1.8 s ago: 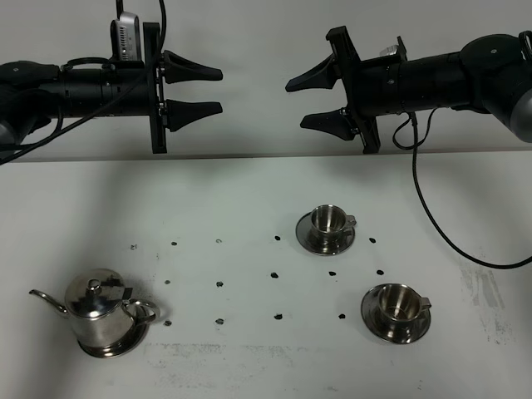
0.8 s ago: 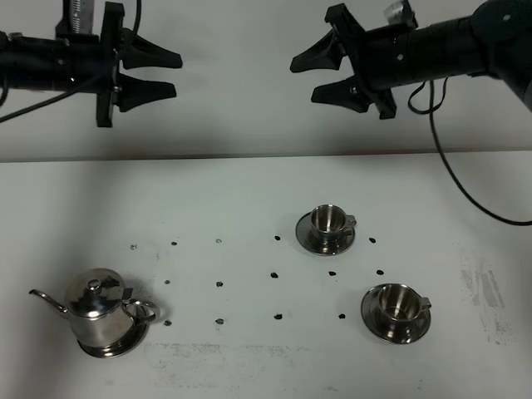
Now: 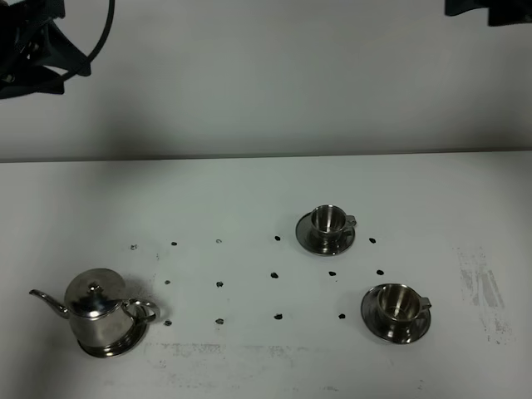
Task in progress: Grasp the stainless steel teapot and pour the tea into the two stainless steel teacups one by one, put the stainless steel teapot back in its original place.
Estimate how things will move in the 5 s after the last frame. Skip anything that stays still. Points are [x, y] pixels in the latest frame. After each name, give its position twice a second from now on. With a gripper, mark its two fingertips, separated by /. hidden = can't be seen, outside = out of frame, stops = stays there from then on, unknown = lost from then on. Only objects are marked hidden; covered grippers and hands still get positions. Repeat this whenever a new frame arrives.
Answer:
left gripper: [90, 69]/[64, 87] [11, 62]/[19, 114] outside outside outside outside outside outside outside outside [1, 87]/[26, 122]

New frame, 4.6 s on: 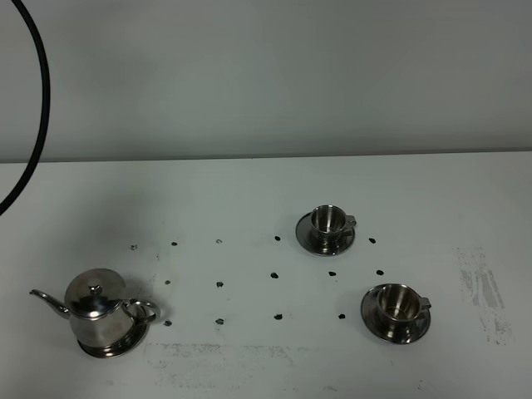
left gripper: outside [1, 87]/[26, 122] [119, 172]/[143, 195] [175, 232]/[202, 248] [177, 262]/[208, 274] [170, 281]/[200, 293] [161, 295]/[191, 307] [151, 308]/[182, 320] [147, 319]/[177, 332] [146, 329]/[176, 342] [145, 338]/[175, 352]

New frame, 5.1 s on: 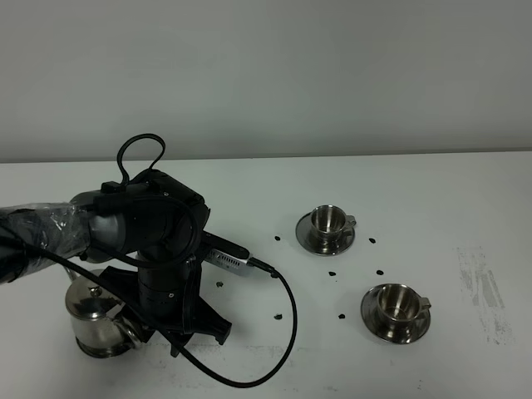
left gripper: [145, 341]/[175, 355] [125, 354]/[156, 369] [133, 342]/[165, 354] [125, 348]/[155, 361] [117, 355]/[145, 368] [108, 362]/[134, 375] [104, 362]/[129, 375] [103, 360]/[128, 373] [110, 356]/[137, 368] [100, 370]/[126, 383] [123, 389]/[151, 396]

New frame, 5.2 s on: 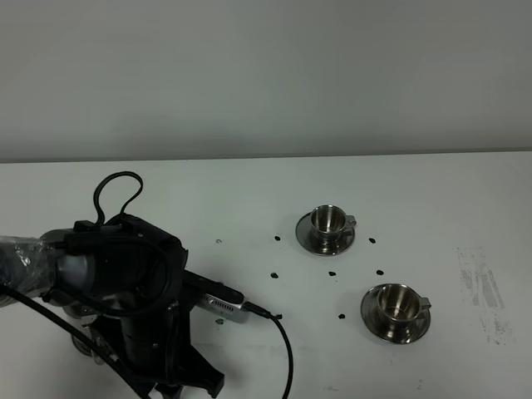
left gripper: [142, 397]/[172, 397] [126, 366]/[151, 378] [95, 367]/[120, 381] [75, 331]/[110, 345] [55, 296]/[100, 308] [44, 292]/[90, 302] [33, 328]/[79, 333] [42, 335]/[92, 338] [50, 342]/[103, 343] [47, 347]/[103, 347] [45, 352]/[102, 350]

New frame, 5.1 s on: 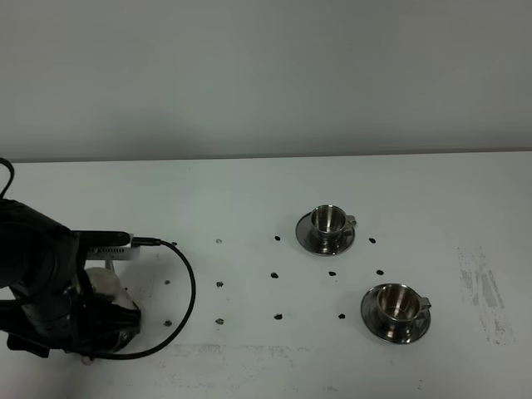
left gripper: [44, 353]/[101, 351] [47, 351]/[104, 352] [51, 350]/[106, 352] [57, 345]/[107, 346] [65, 340]/[108, 338] [59, 338]/[100, 335] [60, 337]/[100, 335] [61, 336]/[101, 335] [62, 335]/[101, 335] [67, 335]/[97, 335] [75, 332]/[96, 333]

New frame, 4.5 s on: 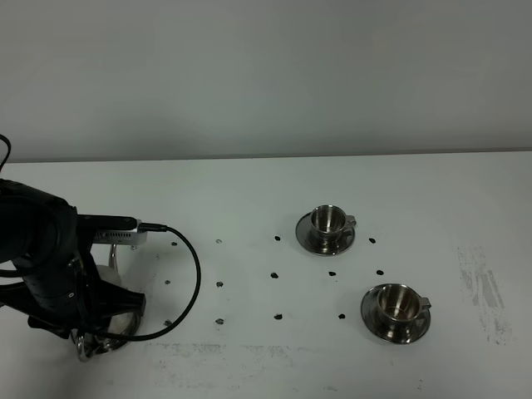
stainless steel teapot: [101, 306] [104, 302] [107, 297] [105, 293] [103, 289] [104, 282] [122, 254] [150, 233] [174, 220] [171, 226] [171, 211]
left gripper: [67, 335]/[97, 335] [75, 332]/[96, 333] [83, 329]/[94, 330] [83, 325]/[93, 326] [81, 321]/[91, 323] [81, 314]/[91, 315] [94, 282]/[103, 286] [113, 253]/[118, 259] [132, 230]/[132, 238] [129, 230]/[129, 239] [133, 207]/[131, 215]

